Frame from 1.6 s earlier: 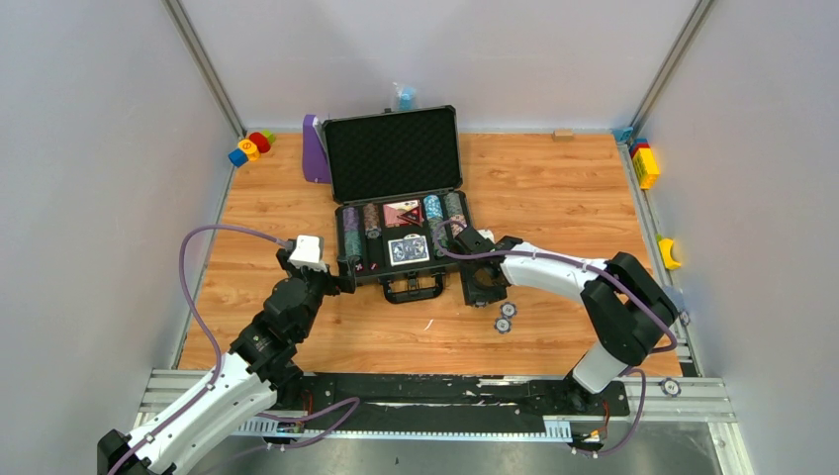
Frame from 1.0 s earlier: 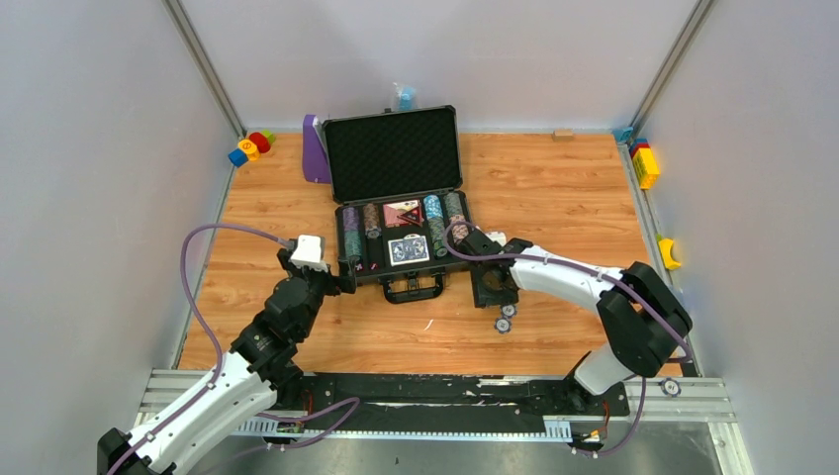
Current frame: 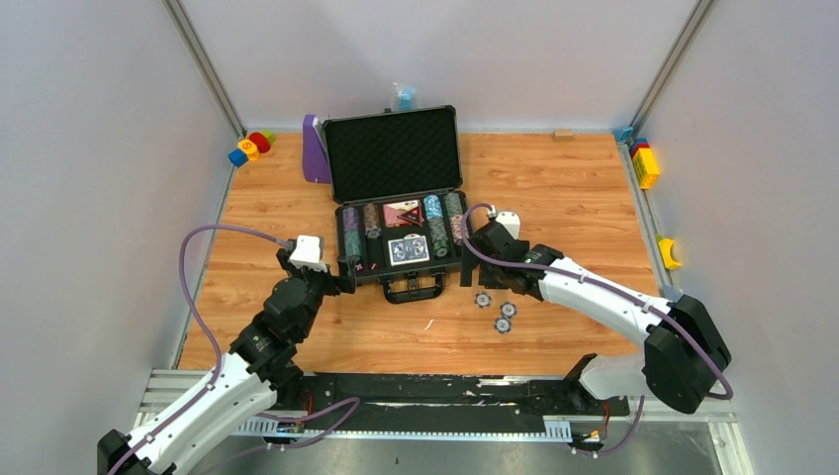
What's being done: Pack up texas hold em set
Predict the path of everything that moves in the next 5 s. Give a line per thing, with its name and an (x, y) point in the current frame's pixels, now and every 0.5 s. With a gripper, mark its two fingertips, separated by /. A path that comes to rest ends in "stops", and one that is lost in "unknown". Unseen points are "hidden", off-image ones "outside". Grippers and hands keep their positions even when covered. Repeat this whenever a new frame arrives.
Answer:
grey-white poker chip: (482, 300) (482, 300) (482, 300) (482, 300) (482, 300) (480, 301) (480, 302) (491, 306) (493, 302) (493, 302) (503, 307)
grey-white poker chip: (509, 310) (509, 310) (509, 310) (509, 310) (509, 310) (509, 310) (509, 310) (509, 310) (558, 318) stops
robot's right gripper: (466, 278)/(503, 279) (461, 288)/(497, 287) (463, 301)/(492, 300) (471, 299)/(490, 299) (472, 300)/(491, 300) (473, 302)/(487, 300) (473, 302)/(486, 301) (481, 305)/(493, 304) (493, 297)/(510, 298) (483, 303)/(508, 304) (483, 301)/(497, 302)

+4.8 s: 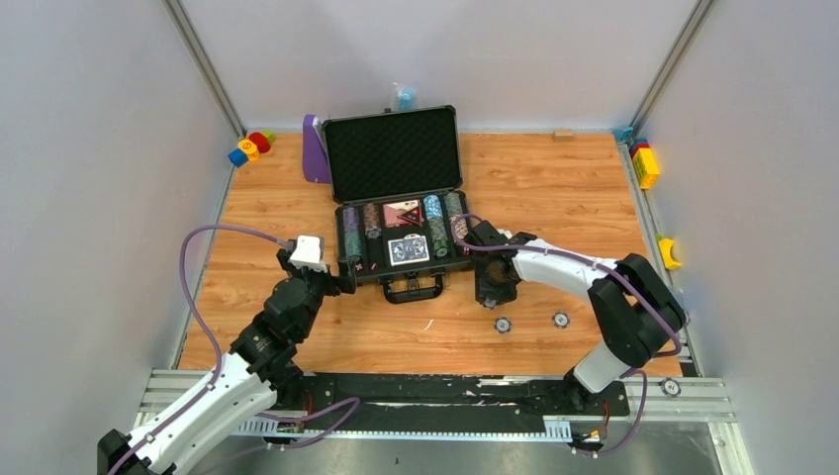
grey-white poker chip: (489, 302) (531, 319) (573, 336) (602, 348) (602, 348) (602, 348) (602, 348) (602, 348) hidden hidden hidden
grey-white poker chip: (502, 325) (502, 325) (502, 325) (500, 324) (488, 318) (476, 313) (446, 300) (446, 300) hidden hidden hidden
robot's left gripper: (315, 252)/(353, 256) (314, 252)/(353, 256) (314, 252)/(353, 256) (314, 251)/(353, 256) (314, 252)/(353, 256) (326, 254)/(363, 262) (352, 258)/(385, 270) (386, 273)/(417, 294) (420, 291)/(435, 325) (440, 284)/(448, 319) (449, 286)/(454, 318)
robot's right gripper: (484, 302)/(496, 302) (486, 299)/(499, 299) (498, 322)/(510, 323) (488, 323)/(521, 328) (492, 326)/(506, 328) (490, 320)/(502, 322) (477, 305)/(502, 308) (487, 284)/(517, 289) (509, 270)/(538, 277) (515, 271)/(543, 279) (519, 269)/(546, 279)

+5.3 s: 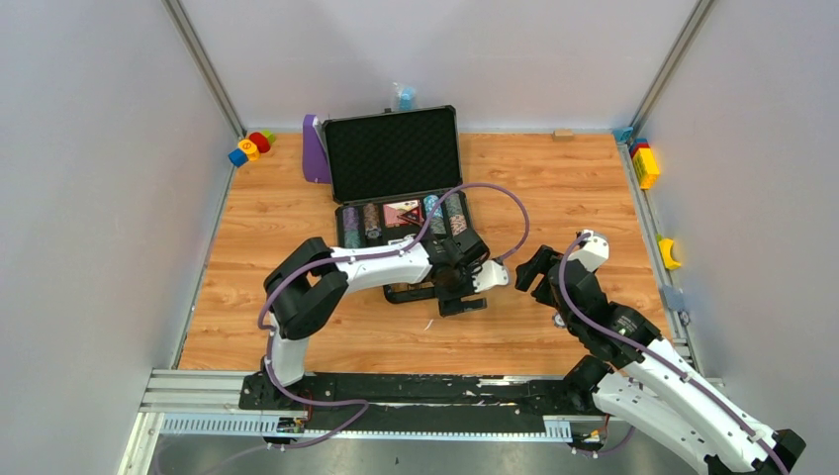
robot's left gripper: (449, 282)/(455, 313) (448, 286)/(453, 314) (446, 296)/(449, 312) (448, 300)/(450, 314) (451, 299)/(454, 313) (447, 290)/(455, 321) (442, 304)/(448, 333) (446, 307)/(451, 328) (447, 309)/(450, 325) (452, 300)/(456, 314) (447, 296)/(451, 310)
robot's right gripper: (519, 269)/(546, 278) (519, 269)/(545, 279) (518, 269)/(545, 279) (519, 268)/(546, 278) (524, 268)/(551, 278) (529, 267)/(556, 278) (530, 267)/(557, 278) (530, 267)/(557, 278) (531, 267)/(558, 279) (536, 264)/(562, 276) (547, 265)/(572, 280)

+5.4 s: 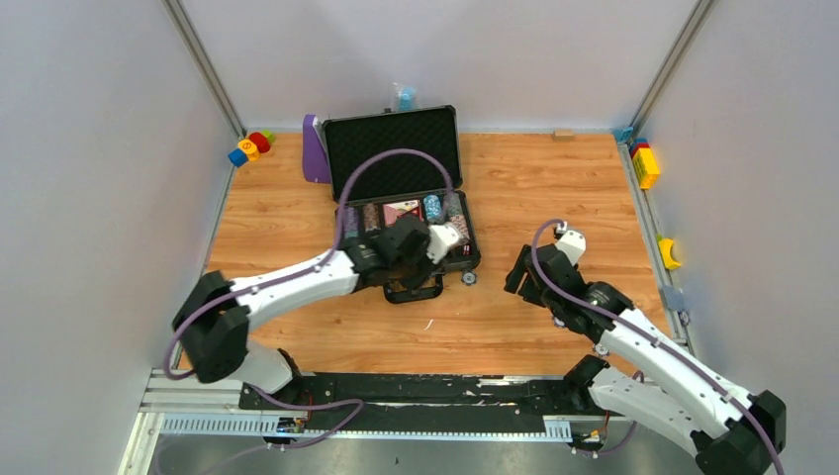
robot's left gripper: (420, 269)/(429, 282) (366, 258)/(389, 269) (348, 252)/(376, 263) stops
robot's right gripper: (509, 278)/(534, 287) (467, 283)/(490, 285) (456, 282)/(477, 282) (460, 279)/(476, 278) (463, 284)/(476, 283) (466, 305)/(490, 304) (457, 276)/(478, 276) (461, 278)/(474, 278) (469, 301)/(482, 301) (450, 278)/(470, 277) (450, 279)/(468, 278)

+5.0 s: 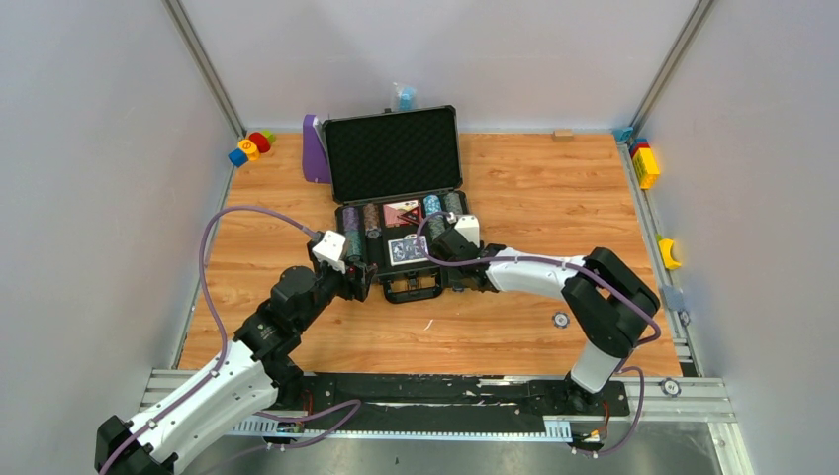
grey-white poker chip: (458, 285) (475, 304) (480, 310) (480, 310) (480, 310) (480, 310) (480, 310) (480, 310) (479, 310) (478, 311) (492, 299)
robot's right gripper: (450, 279)/(468, 278) (467, 296)/(478, 295) (464, 305)/(491, 302) (468, 308)/(493, 306) (471, 311)/(487, 310) (473, 311)/(487, 309) (472, 311)/(491, 309) (472, 310)/(489, 308) (471, 311)/(486, 309) (471, 310)/(485, 308) (464, 299)/(477, 297)

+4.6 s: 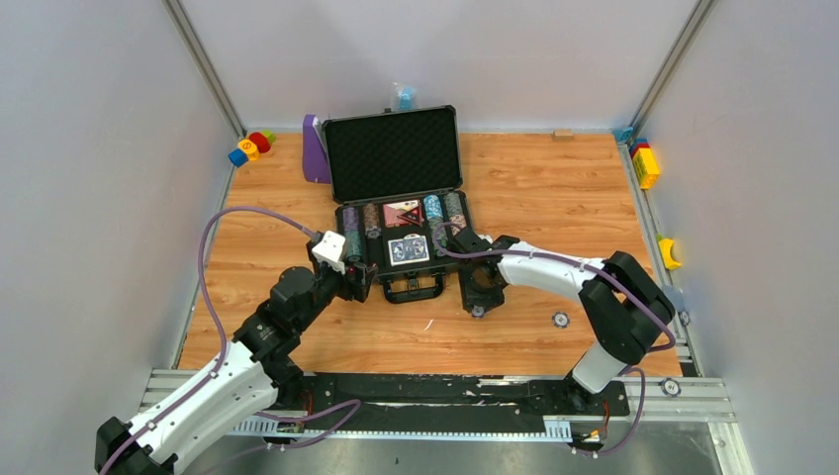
grey-white poker chip: (477, 311) (498, 294) (515, 288) (515, 290) (509, 289) (509, 290) (509, 292) (488, 273) (453, 251) (421, 237) hidden
robot's left gripper: (347, 253)/(377, 267) (346, 253)/(377, 267) (347, 254)/(378, 267) (348, 253)/(379, 268) (347, 253)/(378, 268) (347, 253)/(378, 268) (347, 254)/(378, 268) (347, 254)/(378, 268) (347, 253)/(378, 268) (336, 252)/(370, 264) (316, 254)/(353, 259)
robot's right gripper: (470, 310)/(483, 309) (456, 282)/(467, 281) (443, 258)/(476, 256) (493, 288)/(529, 295) (502, 285)/(519, 290) (502, 288)/(515, 290) (503, 290)/(516, 292) (486, 274)/(499, 276) (446, 241)/(459, 241) (398, 234)/(411, 233) (372, 236)/(384, 234)

